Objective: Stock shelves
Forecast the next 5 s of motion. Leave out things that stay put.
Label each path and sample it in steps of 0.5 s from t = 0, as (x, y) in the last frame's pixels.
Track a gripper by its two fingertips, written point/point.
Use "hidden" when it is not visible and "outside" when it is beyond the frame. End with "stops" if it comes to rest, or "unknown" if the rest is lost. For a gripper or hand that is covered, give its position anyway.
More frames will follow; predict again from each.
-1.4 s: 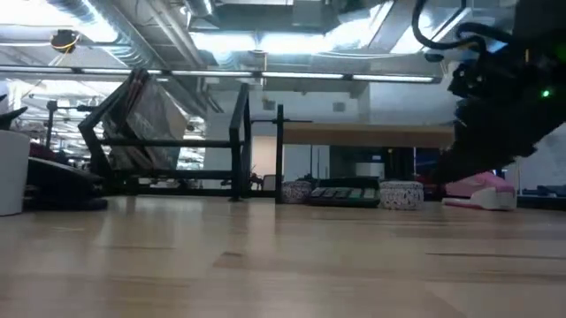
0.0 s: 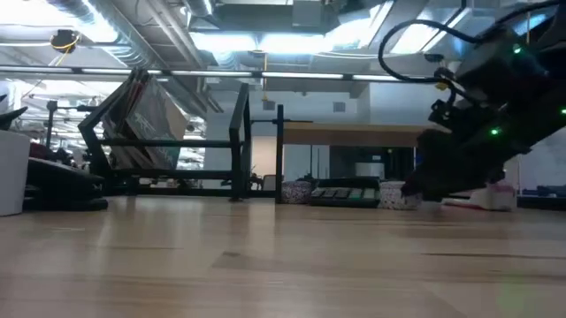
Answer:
patterned washi tape roll: (401, 195) (398, 195) (396, 195) (379, 150) (341, 37) hidden hidden hidden hidden hidden hidden
right gripper: (402, 191)/(419, 187) (395, 190)/(411, 186) (387, 189)/(403, 185) (384, 154)/(382, 143) (389, 69)/(341, 40) outside outside outside outside outside outside

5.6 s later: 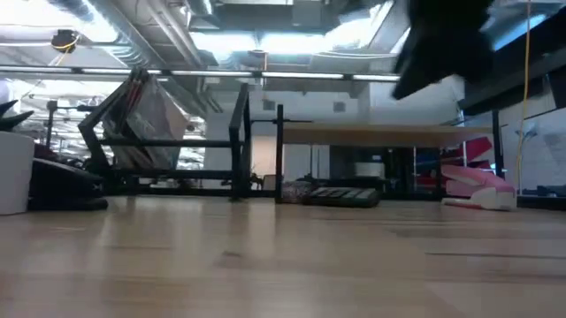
pink and white stapler: (478, 188) (478, 188) (478, 188) (478, 188) (478, 188) (477, 188) (470, 187) (461, 162) (493, 145) (543, 172) (553, 177)
right gripper: (394, 96)/(394, 72) (447, 83)/(440, 76) (458, 120)/(449, 115) (471, 174)/(498, 161) (471, 187)/(501, 173) (472, 201)/(504, 184) (471, 206)/(499, 191) (476, 178)/(496, 167) (489, 141)/(508, 131) outside outside

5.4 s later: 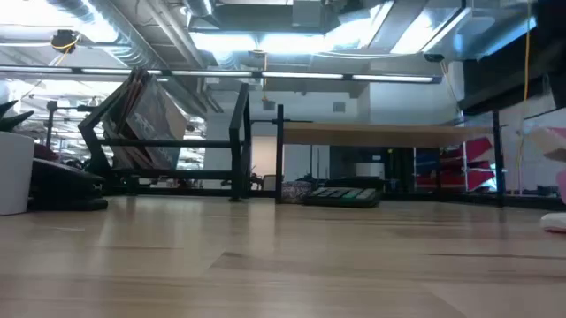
black calculator: (342, 193) (342, 193) (342, 193) (342, 193) (342, 193) (342, 193) (343, 193) (330, 191) (334, 184) (343, 175) (341, 97)
right gripper: outside outside outside (412, 193)/(395, 177) (397, 193)/(382, 176) (380, 195)/(368, 177) (370, 196)/(356, 178) (364, 193)/(353, 179) (368, 183)/(359, 170) (375, 172)/(366, 159) (368, 110)/(358, 87)

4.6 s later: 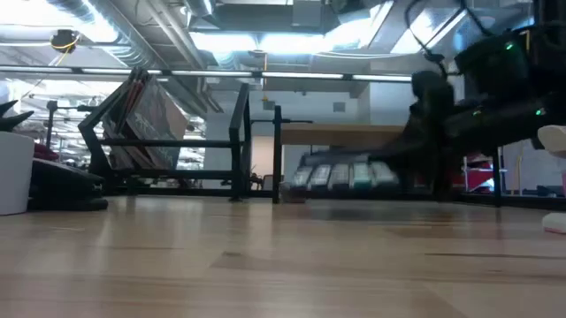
black calculator: (345, 173) (361, 118) (452, 201) (494, 192) (511, 182) (513, 187) (513, 201) (513, 208) stops
right gripper: (376, 170)/(368, 157) (381, 123)/(370, 98) (446, 172)/(431, 142) (499, 161)/(487, 131) (515, 153)/(506, 125) (513, 168)/(501, 140) (516, 199)/(508, 156) (396, 104)/(393, 80) (362, 140)/(359, 116) (328, 175)/(324, 152) (299, 203)/(297, 180)

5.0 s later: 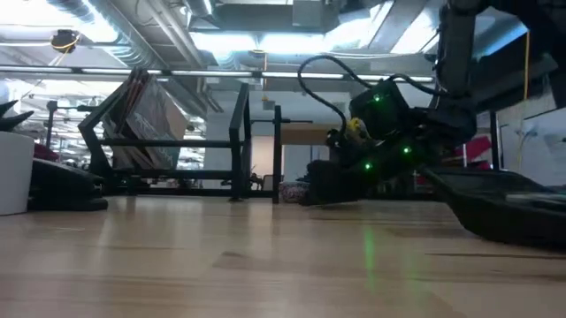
right gripper: (299, 203)/(297, 180) (295, 202)/(299, 180) (290, 201)/(297, 181) (288, 202)/(296, 181) (290, 201)/(297, 181) (303, 195)/(297, 180) (310, 199)/(297, 181) (304, 199)/(295, 182) (295, 199)/(292, 183) (298, 192)/(290, 182) (309, 181)/(297, 180)

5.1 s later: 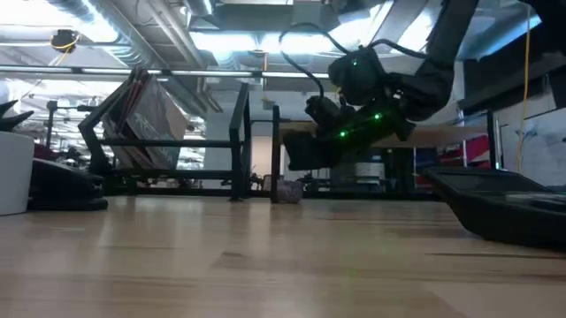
patterned washi tape roll: (288, 192) (288, 192) (293, 191) (303, 191) (310, 193) (310, 193) hidden (312, 193) (312, 193) hidden hidden
right gripper: (311, 179)/(299, 179) (311, 185)/(299, 180) (304, 187)/(301, 181) (314, 189)/(311, 181) (324, 192)/(313, 184) (317, 198)/(301, 190) (320, 198)/(300, 191) (322, 197)/(299, 191) (320, 196)/(299, 192) (317, 195)/(301, 190) (315, 194)/(303, 187)

